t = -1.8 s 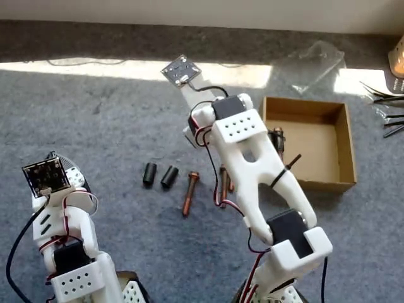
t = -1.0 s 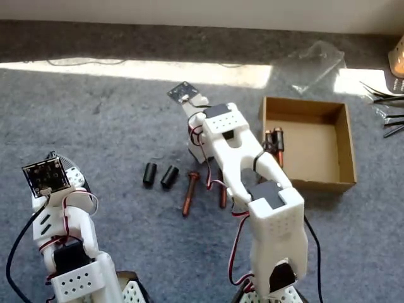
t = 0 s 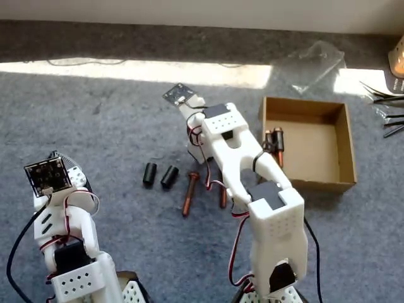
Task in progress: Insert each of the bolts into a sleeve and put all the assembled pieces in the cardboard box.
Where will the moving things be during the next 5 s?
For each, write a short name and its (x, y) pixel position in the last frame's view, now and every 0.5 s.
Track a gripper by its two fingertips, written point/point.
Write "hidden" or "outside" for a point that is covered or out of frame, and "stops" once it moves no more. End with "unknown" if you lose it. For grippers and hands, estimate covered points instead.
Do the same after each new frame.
black sleeve: hidden hidden hidden hidden (227, 157) (237, 166) (248, 177) (249, 179) (256, 178) stops
left gripper: (52, 152)/(56, 151) (52, 152)/(56, 151) (53, 151)/(56, 151) (61, 152)/(65, 151) (87, 157)/(92, 156) (109, 162)/(114, 162) (131, 167)/(135, 167) (143, 167)/(148, 168) (160, 172)/(165, 173) (175, 176)/(187, 179) (181, 180)/(197, 183)
right gripper: (212, 161)/(227, 151) (215, 160)/(227, 153) (216, 159)/(228, 152) (223, 148)/(235, 142) (220, 158)/(235, 151) (227, 169)/(244, 162) (239, 177)/(256, 172) (240, 179)/(257, 175) (247, 177)/(264, 174) stops

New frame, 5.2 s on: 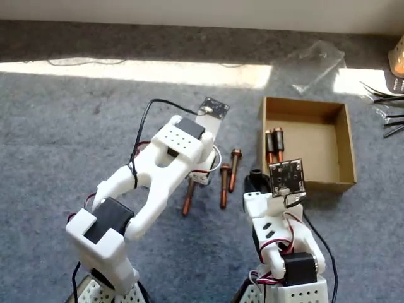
black sleeve: (256, 179) (256, 179) (256, 179) (256, 179) (256, 179) (256, 179) (246, 179) (227, 174) (218, 164) (209, 155) (207, 156)
copper bolt: (191, 193) (191, 193) (191, 193) (191, 193) (189, 193) (182, 180) (177, 173) hidden hidden (166, 101) (178, 106)
left gripper: (181, 180)/(197, 184) (180, 180)/(197, 184) (179, 181)/(194, 184) (181, 184)/(195, 186) (187, 185)/(194, 187) (182, 171)/(189, 175) (175, 157)/(183, 162) (168, 140)/(178, 145) (163, 118)/(177, 121) (158, 96)/(175, 97) (171, 100)/(188, 102)
right gripper: (247, 177)/(264, 175) (247, 177)/(264, 175) (247, 177)/(264, 175) (247, 177)/(264, 175) (247, 177)/(264, 175) (247, 177)/(264, 175) (237, 178)/(253, 174) (218, 174)/(234, 168) (209, 163)/(225, 157) (199, 153)/(216, 147) (198, 154)/(214, 148)

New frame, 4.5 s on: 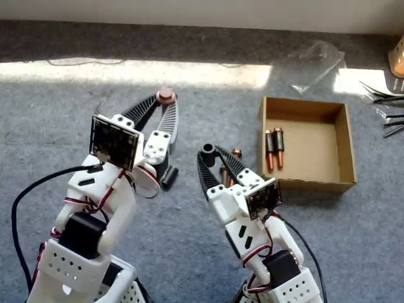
copper bolt: (166, 101) (178, 106) (191, 110) (200, 113) (198, 113) (200, 115) (203, 122) (204, 133) (206, 141) (206, 148) (206, 153)
left gripper: (158, 96)/(175, 97) (171, 100)/(188, 102) (183, 105)/(201, 107) (193, 108)/(211, 110) (191, 107)/(209, 109) (192, 109)/(210, 111) (196, 117)/(213, 119) (197, 129)/(214, 131) (198, 136)/(214, 139) (191, 125)/(217, 133) (171, 104)/(208, 115)

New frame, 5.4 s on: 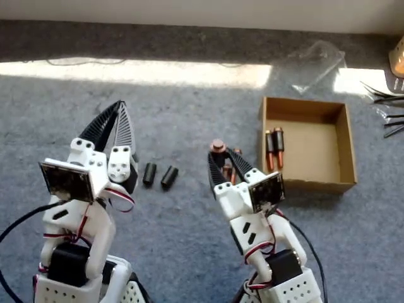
black sleeve: (218, 157) (221, 159) (256, 161) (285, 144) hidden hidden hidden (289, 140) stops
copper bolt: (218, 151) (220, 154) (256, 155) (285, 140) (297, 136) (292, 145) (290, 146) stops
left gripper: (119, 101)/(124, 102) (102, 118)/(105, 119) (105, 135)/(109, 135) (107, 143)/(111, 143) (108, 145)/(111, 145) (109, 146)/(112, 146) (109, 146)/(112, 146) (104, 147)/(107, 147) (89, 148)/(93, 148) (73, 151)/(76, 151) (66, 153)/(70, 153)
right gripper: (210, 153)/(227, 149) (212, 155)/(229, 151) (246, 158)/(264, 155) (276, 144)/(293, 143) (290, 132)/(305, 133) (286, 138)/(300, 139) (283, 134)/(300, 135) (269, 131)/(288, 130) (222, 138)/(241, 137) (179, 161)/(196, 164) (165, 172)/(182, 177)

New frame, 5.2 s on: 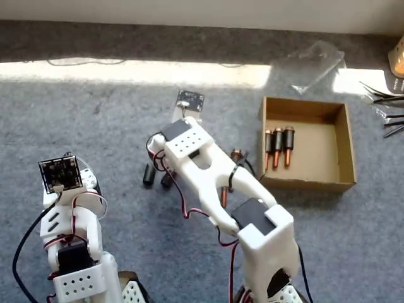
black sleeve: (169, 177) (169, 177) (180, 177) (200, 172) (201, 172) (201, 172) (199, 173) (198, 174) (198, 175) (203, 174) (224, 167)
left gripper: (66, 153)/(70, 153) (66, 153)/(70, 153) (66, 153)/(70, 153) (66, 153)/(70, 153) (66, 153)/(70, 153) (66, 153)/(70, 153) (66, 153)/(70, 153) (66, 153)/(70, 153) (68, 154)/(71, 154) (73, 155)/(76, 155) (89, 158)/(93, 158)
right gripper: (163, 174)/(180, 179) (162, 175)/(177, 180) (173, 176)/(187, 179) (193, 176)/(207, 170) (194, 176)/(207, 170) (194, 176)/(207, 170) (191, 176)/(205, 170) (191, 178)/(205, 172) (192, 180)/(205, 174) (198, 180)/(211, 173) (217, 171)/(232, 166)

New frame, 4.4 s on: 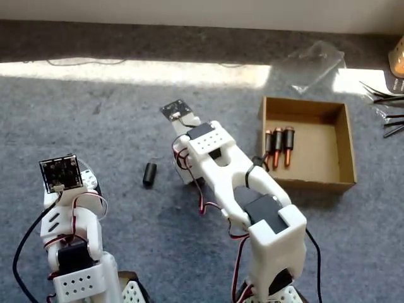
black sleeve: (198, 176) (218, 169) (239, 161) (259, 164) (274, 180) (283, 184) (289, 188) (292, 191) (292, 191) (293, 188) (295, 187)
left gripper: (68, 155)/(72, 154) (85, 157)/(89, 157) (101, 160)/(106, 160) (116, 161)/(120, 162) (129, 161)/(133, 161) (149, 163)/(153, 165) (181, 168)/(186, 170) (214, 172)/(224, 175) (223, 168)/(236, 171) (225, 166)/(239, 170) (227, 169)/(239, 172)
right gripper: (193, 182)/(205, 175) (212, 173)/(226, 168) (232, 165)/(247, 160) (250, 165)/(267, 162) (264, 178)/(282, 177) (273, 182)/(291, 182) (280, 185)/(298, 186) (283, 187)/(300, 189) (283, 187)/(300, 189) (284, 185)/(301, 186) (286, 184)/(304, 186)

